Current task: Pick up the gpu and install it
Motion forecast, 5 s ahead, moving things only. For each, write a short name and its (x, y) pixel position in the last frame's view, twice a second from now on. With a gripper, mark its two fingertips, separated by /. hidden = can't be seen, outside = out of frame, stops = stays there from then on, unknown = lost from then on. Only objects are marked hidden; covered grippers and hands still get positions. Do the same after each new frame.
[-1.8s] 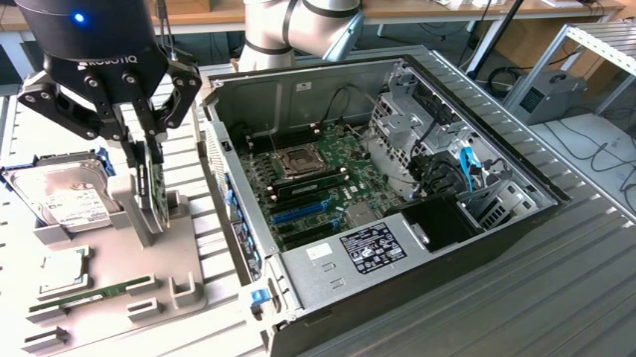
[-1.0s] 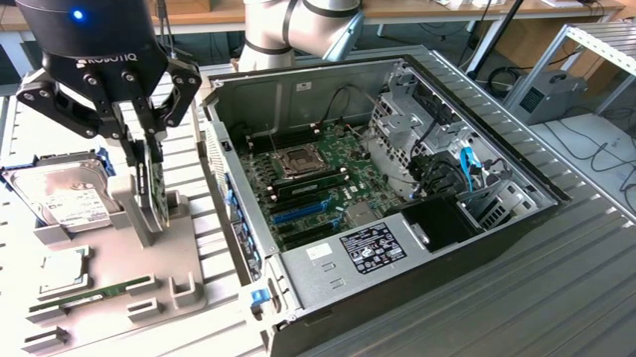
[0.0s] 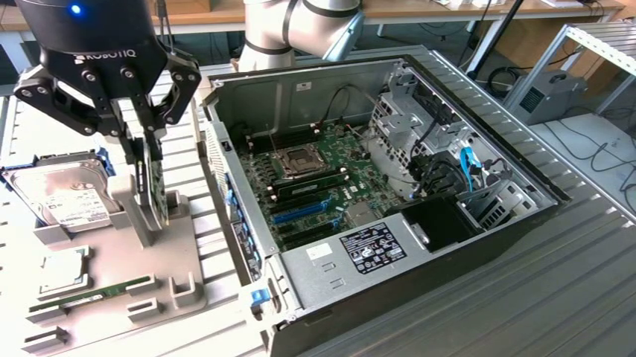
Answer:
graphics card: (150, 180) (150, 179) (150, 178) (150, 178) (149, 176) (148, 174) (148, 172) (147, 171) (146, 169) (164, 163) (187, 156)
gripper: (156, 156)/(139, 159) (156, 156)/(139, 159) (156, 155)/(138, 158) (155, 153)/(138, 156) (155, 152)/(137, 155) (154, 150)/(136, 153) (153, 148)/(135, 151) (153, 146)/(135, 148) (152, 144)/(134, 147) (152, 143)/(134, 146) (177, 138)/(160, 141)

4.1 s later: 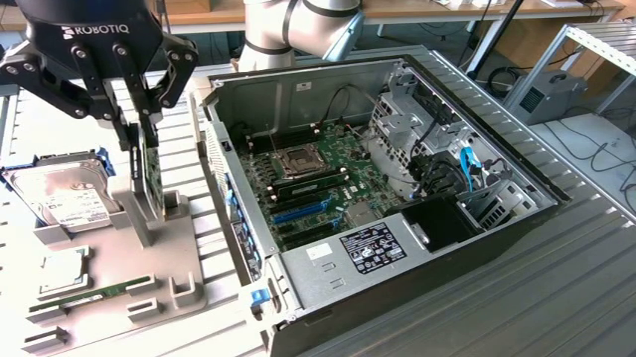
graphics card: (146, 169) (169, 162) (191, 155) (214, 148) (225, 145) (228, 145) (231, 145) (234, 145) (237, 145) (239, 146) (242, 146)
gripper: (152, 143)/(134, 146) (153, 143)/(135, 146) (183, 137)/(166, 140) (223, 130)/(207, 132) (229, 129)/(214, 131) (232, 129)/(217, 131) (235, 128)/(219, 131) (237, 128)/(222, 131) (240, 128)/(224, 131) (242, 128)/(227, 130) (244, 128)/(230, 130)

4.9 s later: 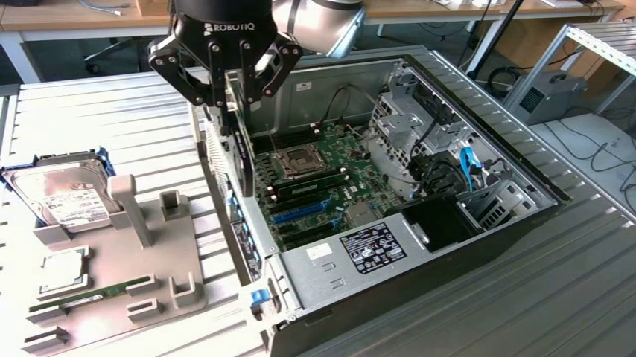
graphics card: (241, 146) (246, 146) (251, 146) (256, 147) (261, 147) (265, 148) (270, 149) (275, 150) (280, 151) (286, 152) (292, 153)
gripper: (244, 128)/(229, 130) (247, 128)/(232, 130) (252, 128)/(237, 130) (257, 128)/(243, 130) (262, 129)/(248, 131) (266, 130)/(252, 133) (269, 132)/(255, 134) (273, 134)/(259, 136) (277, 135)/(264, 137) (283, 135)/(270, 138) (290, 136)/(277, 138)

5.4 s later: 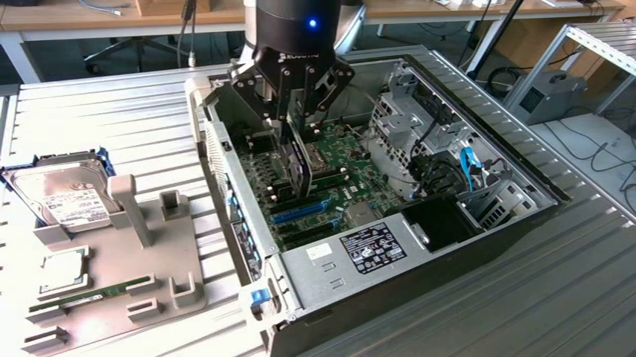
graphics card: (296, 154) (301, 153) (307, 153) (312, 153) (316, 152) (318, 151) (321, 149) (324, 148) (329, 145) (333, 144) (338, 144)
gripper: (296, 136)/(283, 138) (302, 136)/(289, 139) (307, 137)/(295, 139) (311, 137)/(299, 139) (314, 135)/(302, 137) (316, 132)/(305, 134) (320, 130)/(309, 132) (323, 129)/(312, 131) (327, 129)/(316, 131) (331, 129)/(321, 131) (336, 129)/(326, 131)

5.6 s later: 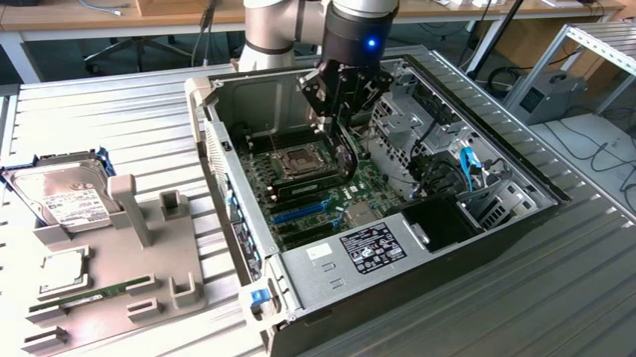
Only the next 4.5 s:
graphics card: (343, 143) (347, 144) (350, 144) (354, 145) stops
gripper: (342, 129)/(332, 131) (346, 129)/(336, 131) (351, 129)/(342, 131) (355, 129)/(346, 131) stops

